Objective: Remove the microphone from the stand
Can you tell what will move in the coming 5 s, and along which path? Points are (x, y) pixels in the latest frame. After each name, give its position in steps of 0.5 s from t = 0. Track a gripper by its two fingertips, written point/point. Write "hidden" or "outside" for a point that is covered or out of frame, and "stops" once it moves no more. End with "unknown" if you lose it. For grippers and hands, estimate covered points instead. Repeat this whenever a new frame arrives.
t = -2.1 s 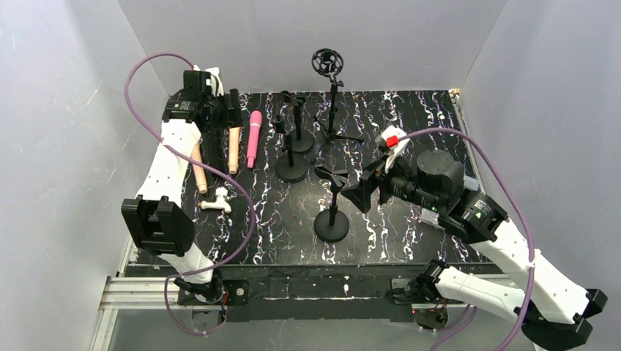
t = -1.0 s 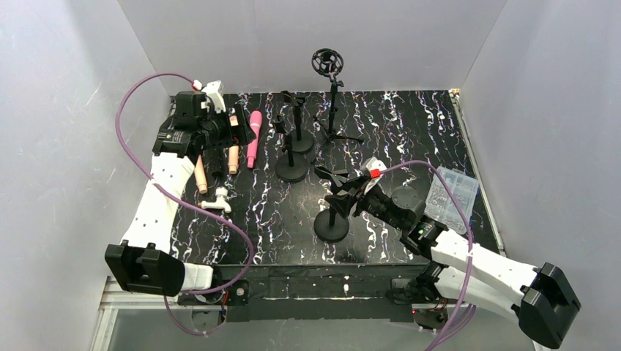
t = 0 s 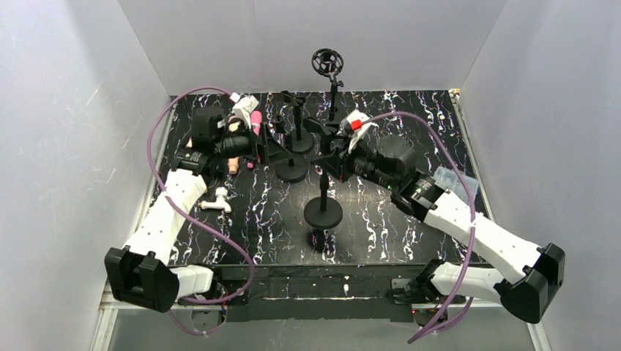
black round-base microphone stand: (323, 175) (319, 159) (312, 154) (318, 146) (323, 144) (324, 142) (324, 141) (326, 144) (327, 147) (329, 134) (326, 138)
robot's left gripper: (278, 151)/(291, 156) (307, 163)/(307, 177) (320, 169)/(320, 176) (327, 159)/(328, 162) (321, 152)/(332, 160) (326, 157)/(327, 169) (329, 157)/(328, 165) (334, 153)/(335, 155) (338, 153)/(342, 155) (323, 149)/(336, 158) (326, 147)/(327, 158)
robot's right gripper: (316, 159)/(318, 157) (313, 141)/(315, 139) (307, 134)/(308, 133) (315, 123)/(317, 122) (313, 132)/(316, 131) (317, 126)/(318, 125) (315, 122)/(316, 120) (321, 119)/(323, 118) (328, 124)/(331, 123) (323, 124)/(325, 123) (321, 114)/(322, 112)

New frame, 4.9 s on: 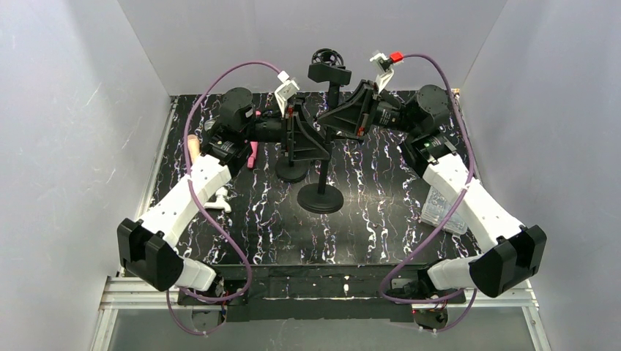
black round-base microphone stand: (326, 139) (328, 134) (331, 138) (327, 136) (329, 128) (328, 131) (328, 129) (325, 125) (323, 120) (319, 114) (315, 110)
robot's left gripper: (329, 148)/(329, 156) (331, 146)/(332, 147) (332, 147)/(335, 149) (323, 138)/(334, 145) (330, 147)/(331, 157) (336, 144)/(336, 150) (338, 143)/(338, 145) (334, 134)/(335, 136) (331, 132)/(333, 134) (329, 123)/(331, 125) (324, 118)/(328, 119)
robot's right gripper: (319, 118)/(319, 116) (315, 112)/(317, 111) (321, 118)/(325, 117) (315, 118)/(318, 116) (321, 105)/(322, 104) (319, 110)/(319, 108) (318, 107)/(319, 106) (352, 118)/(361, 108) (320, 159)/(321, 146) (316, 156)/(318, 153) (313, 152)/(315, 151)

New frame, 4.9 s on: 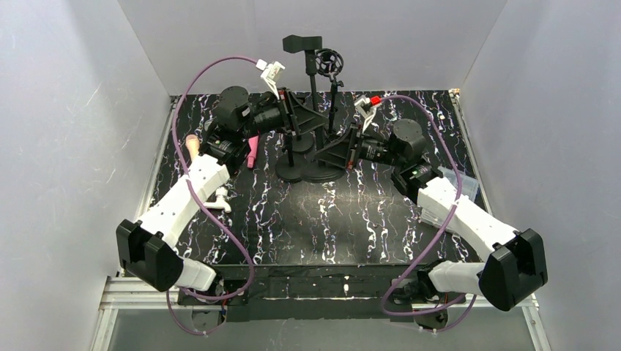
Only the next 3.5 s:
robot's left gripper: (326, 119)/(328, 120) (323, 120)/(328, 121) (323, 111)/(334, 119) (327, 112)/(329, 118) (327, 107)/(330, 108) (316, 109)/(332, 113) (316, 102)/(328, 115) (326, 119)/(327, 125)

